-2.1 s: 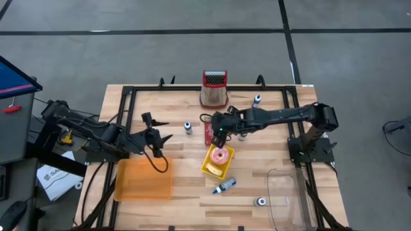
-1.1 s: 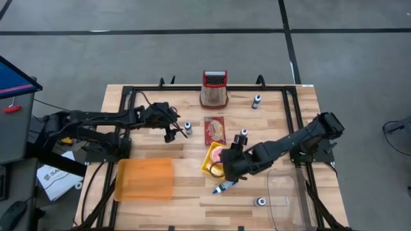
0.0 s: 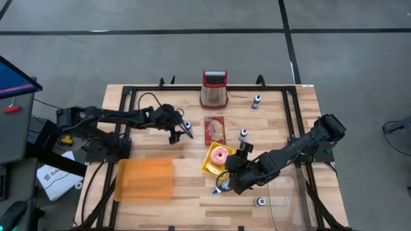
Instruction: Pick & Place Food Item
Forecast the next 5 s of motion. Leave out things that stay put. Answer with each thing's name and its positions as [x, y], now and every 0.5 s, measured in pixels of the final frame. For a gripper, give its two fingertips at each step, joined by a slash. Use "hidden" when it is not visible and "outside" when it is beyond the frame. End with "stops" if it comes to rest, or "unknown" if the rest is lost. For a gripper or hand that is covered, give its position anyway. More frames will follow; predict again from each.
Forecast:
blue-capped dark food coloring bottle: [188, 128] [188, 128] [188, 129] [189, 132] [188, 141] [188, 150] [191, 154] [195, 157] stops
robot's left gripper: [184, 122]/[186, 133] [188, 122]/[190, 133] [189, 125]/[190, 130] [192, 131]/[192, 135] [192, 145]/[191, 150] [191, 150]/[190, 155] [195, 153]/[194, 158] [199, 157]/[197, 162] stops
robot's right gripper: [227, 166]/[230, 157] [227, 167]/[230, 157] [227, 167]/[230, 158] [221, 164]/[225, 154] [208, 166]/[210, 155] [199, 159]/[200, 148] [201, 158]/[201, 147] [198, 161]/[197, 151] [193, 160]/[193, 152] [190, 158]/[190, 150] [190, 158]/[190, 152]

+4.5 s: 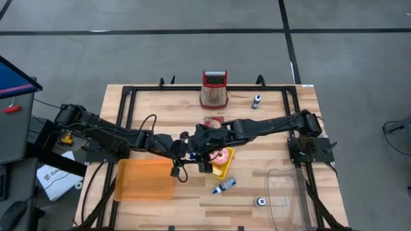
blue-capped dark food coloring bottle: [195, 157] [195, 158] [195, 158] hidden hidden hidden [268, 184] [271, 182] [274, 181] [277, 179] [276, 178]
robot's left gripper: [200, 157]/[198, 163] [199, 158]/[198, 163] [199, 158]/[198, 163] [198, 156]/[196, 163] [183, 137]/[182, 149] [171, 123]/[173, 135] [169, 126]/[172, 137] [172, 128]/[174, 141] [173, 129]/[174, 141] [176, 132]/[178, 144] [176, 132]/[178, 144]
robot's right gripper: [190, 158]/[190, 150] [190, 158]/[190, 152] [190, 158]/[190, 156] [191, 158]/[191, 157] [204, 146]/[204, 145] [240, 148]/[241, 147] [264, 172]/[265, 171] [275, 182]/[276, 182] [281, 179]/[282, 178] [278, 172]/[279, 172] [275, 174]/[276, 173]

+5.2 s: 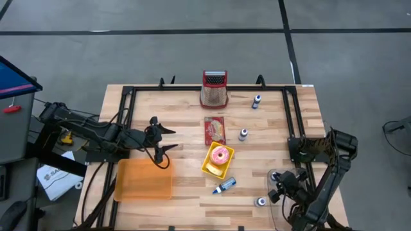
robot's left gripper: [176, 132]/[178, 144] [176, 133]/[178, 145] [176, 133]/[178, 145] [178, 143]/[177, 155] [181, 153]/[178, 165] stops
robot's right gripper: [274, 174]/[275, 173] [274, 175]/[277, 172] [272, 174]/[276, 171] [262, 171]/[264, 168] [249, 196]/[251, 189] [244, 194]/[248, 188] [218, 224]/[217, 215] [225, 216]/[223, 203] [235, 194]/[239, 186] [245, 203]/[250, 196] [256, 206]/[260, 198]

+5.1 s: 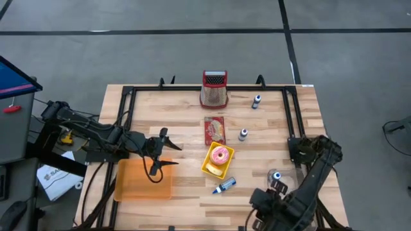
robot's right gripper: [257, 208]/[261, 199] [247, 196]/[250, 186] [268, 203]/[268, 193] [262, 208]/[262, 197] [258, 207]/[259, 197] [256, 212]/[257, 201] [258, 208]/[259, 197] [260, 204]/[261, 193] [261, 206]/[262, 196] [261, 204]/[262, 199] [264, 201]/[265, 196]

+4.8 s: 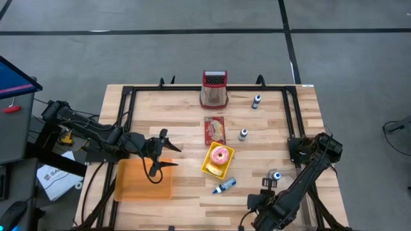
blue food coloring bottle: [225, 186] [225, 186] [225, 186] [225, 186] [225, 186] hidden hidden hidden hidden hidden [256, 190]
robot's right gripper: [262, 202]/[263, 197] [264, 196]/[265, 192] [260, 194]/[261, 191] [241, 194]/[242, 187] [224, 201]/[222, 194] [220, 196]/[217, 190] [219, 195]/[216, 189] [219, 195]/[217, 189] [218, 193]/[217, 192] [217, 188]/[217, 188] [236, 189]/[236, 189]

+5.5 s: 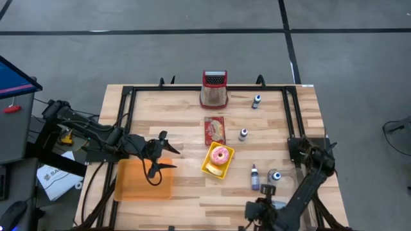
blue food coloring bottle: [275, 205] [283, 208] hidden [274, 190] stops
purple food coloring bottle: [255, 178] [255, 178] [255, 178] [255, 178] [255, 178] [255, 178] [256, 178] [257, 178] hidden [287, 201] [288, 201]
robot's right gripper: [255, 200]/[255, 200] [265, 201]/[265, 201] [253, 195]/[255, 190] [238, 169]/[244, 162] [250, 169]/[257, 163] [249, 169]/[256, 166] [248, 169]/[254, 166] [248, 166]/[248, 165] [232, 169]/[232, 169] [277, 183]/[278, 183] [281, 185]/[282, 185]

